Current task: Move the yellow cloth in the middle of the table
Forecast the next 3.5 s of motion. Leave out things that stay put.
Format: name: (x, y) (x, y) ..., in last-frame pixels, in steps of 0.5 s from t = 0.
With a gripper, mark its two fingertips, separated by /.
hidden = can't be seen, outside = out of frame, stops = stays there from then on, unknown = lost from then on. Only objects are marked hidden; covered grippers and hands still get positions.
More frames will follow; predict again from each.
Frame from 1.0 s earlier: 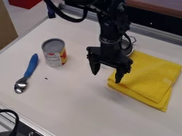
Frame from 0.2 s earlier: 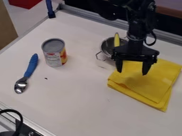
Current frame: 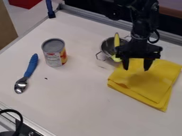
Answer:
yellow cloth: (146, 80) (146, 80) (143, 84) (135, 95) (121, 102) (105, 102) (97, 101) (92, 99)
black robot gripper: (126, 70)/(146, 71) (143, 75)/(149, 75) (140, 84)/(145, 84) (129, 95)/(134, 96) (114, 100)/(118, 103) (99, 100)/(101, 102) (92, 97)/(93, 100) (87, 95)/(89, 98)

